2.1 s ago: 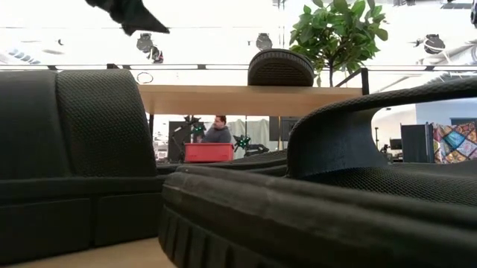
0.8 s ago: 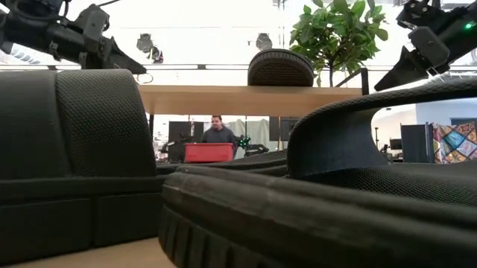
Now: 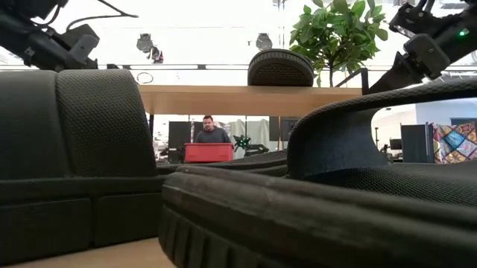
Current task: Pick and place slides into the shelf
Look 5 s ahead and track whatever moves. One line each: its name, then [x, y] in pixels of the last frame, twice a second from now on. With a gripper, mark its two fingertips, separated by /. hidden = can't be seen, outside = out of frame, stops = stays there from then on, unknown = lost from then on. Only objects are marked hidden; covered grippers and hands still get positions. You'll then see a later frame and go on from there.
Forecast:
black slide sandal: [281, 69] [281, 69] [279, 66] [277, 66] [274, 66] [272, 65] [270, 67] [279, 67] stops
robot's left gripper: [123, 98]/[123, 98] [132, 111]/[132, 111] [134, 119]/[134, 119] [130, 118]/[130, 118] [128, 122]/[128, 122] [122, 128]/[122, 128] [120, 131]/[120, 131] [126, 126]/[126, 126] [127, 132]/[127, 132] [119, 137]/[119, 137] [104, 146]/[104, 146]
robot's right gripper: [368, 91]/[368, 91] [364, 98]/[364, 98] [355, 101]/[355, 101] [355, 100]/[355, 100] [356, 92]/[356, 92] [359, 96]/[359, 96] [359, 96]/[359, 96] [359, 96]/[359, 96] [359, 96]/[359, 96] [361, 99]/[361, 99] [364, 102]/[364, 102]

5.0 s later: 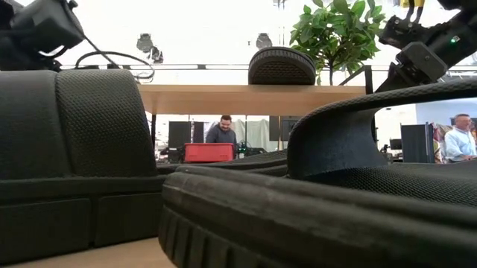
robot's left gripper: [104, 146]/[104, 146] [105, 122]/[105, 122] [95, 128]/[95, 128] [96, 120]/[96, 120] [89, 109]/[89, 109] [71, 79]/[69, 77] [23, 117]/[14, 91] [24, 126]/[24, 97] [15, 145]/[14, 122] [15, 145]/[10, 132] [9, 127]/[9, 127]
robot's right gripper: [364, 102]/[364, 102] [379, 90]/[379, 90] [391, 37]/[391, 37] outside outside outside stops

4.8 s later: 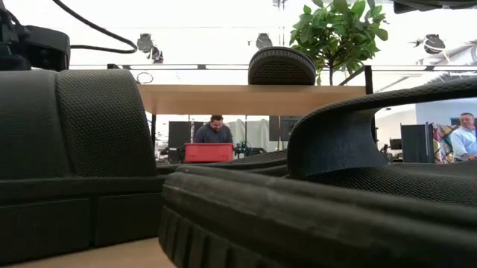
black slide sandal: hidden [36, 69] [92, 7] [153, 4] [193, 18] [199, 36] [195, 54] [192, 63] [193, 69] stops
robot's left gripper: [12, 137]/[11, 136] [18, 64]/[18, 64] outside outside [182, 2]/[182, 2] [200, 19]/[199, 18] [191, 39]/[190, 38] [191, 52]/[191, 51] [200, 68]/[194, 62] [203, 74]/[193, 61] [199, 34]/[182, 23]

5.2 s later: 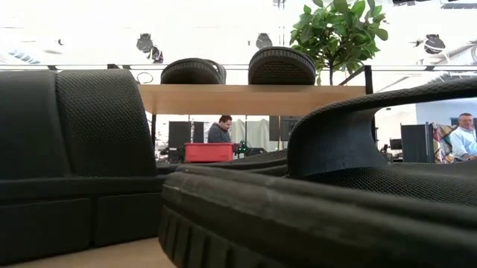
robot's left gripper: outside outside outside outside outside [102, 32]/[102, 32] [107, 48]/[107, 48] [107, 43]/[107, 43] [113, 52]/[112, 51] stops
robot's right gripper: outside outside outside outside outside outside outside outside [419, 31]/[419, 31] outside outside

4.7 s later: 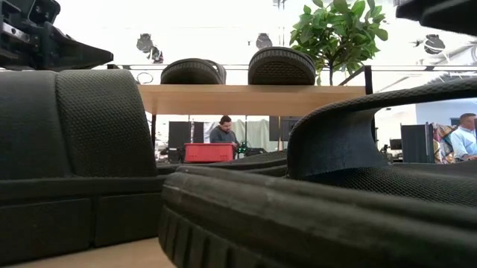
black slide sandal: [347, 192] [347, 192] [347, 192] [347, 192] [347, 192] [347, 192] [347, 192] [347, 192] [347, 192] [337, 191] [326, 191]
robot's left gripper: [113, 55]/[112, 55] [113, 54]/[112, 53] [112, 53]/[111, 52] [112, 51]/[111, 50] [113, 38]/[112, 38] [113, 43]/[112, 42] [113, 43]/[112, 42] [110, 50]/[110, 50] [110, 51]/[110, 51] [110, 56]/[109, 55] [110, 57]/[109, 56]
robot's right gripper: [420, 12]/[402, 9] outside outside outside outside/[408, 17] [413, 31]/[407, 91] [445, 15]/[427, 83] outside outside outside/[469, 87] outside/[421, 55]

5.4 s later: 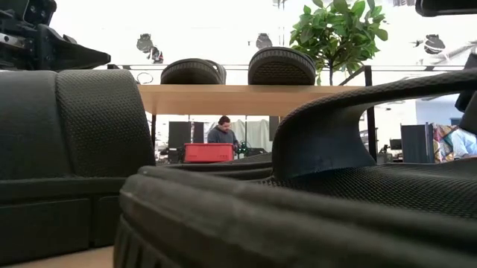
black slide sandal: [325, 192] [325, 193] [324, 194] [340, 71] [344, 17] [338, 14] [338, 14] [336, 14] [331, 14] stops
robot's left gripper: [110, 57]/[109, 56] [110, 57]/[109, 56] [110, 58]/[109, 57] [110, 59]/[108, 59] [108, 59]/[106, 58] outside outside outside outside outside outside
robot's right gripper: outside/[464, 109] [454, 29]/[432, 115] [456, 69]/[425, 150] [384, 9]/[384, 11] outside outside outside outside outside outside outside

